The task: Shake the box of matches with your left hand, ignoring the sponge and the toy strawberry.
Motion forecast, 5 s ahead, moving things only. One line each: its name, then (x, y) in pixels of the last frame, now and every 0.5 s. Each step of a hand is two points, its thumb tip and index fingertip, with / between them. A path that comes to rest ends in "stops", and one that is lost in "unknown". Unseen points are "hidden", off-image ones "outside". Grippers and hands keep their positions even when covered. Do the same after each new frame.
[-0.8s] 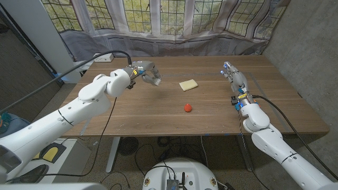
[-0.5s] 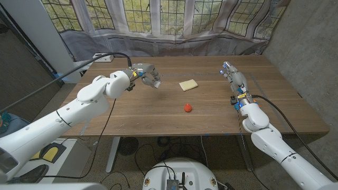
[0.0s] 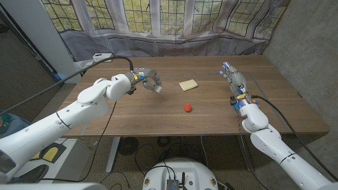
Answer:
small white matchbox: (158, 89) (160, 93) (160, 97) (160, 102) (161, 106) (162, 108) (163, 111) stops
left robot hand: (156, 90)/(161, 86) (157, 95)/(162, 90) (158, 99)/(162, 94) (158, 102)/(163, 99) (158, 106)/(163, 103) (159, 109)/(164, 106) (160, 111)/(165, 108) (161, 112)/(166, 109) (161, 112)/(167, 109) stops

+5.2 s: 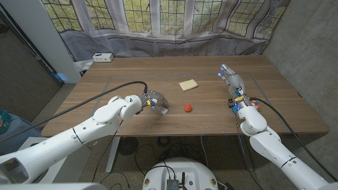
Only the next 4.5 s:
left robot hand: (161, 112)/(168, 106) (161, 112)/(169, 102) (159, 108)/(166, 97) (165, 96)/(164, 85) (164, 83)/(160, 74) (157, 73)/(153, 67) (148, 63)/(145, 61) (141, 61)/(140, 61) (134, 60)/(136, 62) (128, 59)/(132, 63)

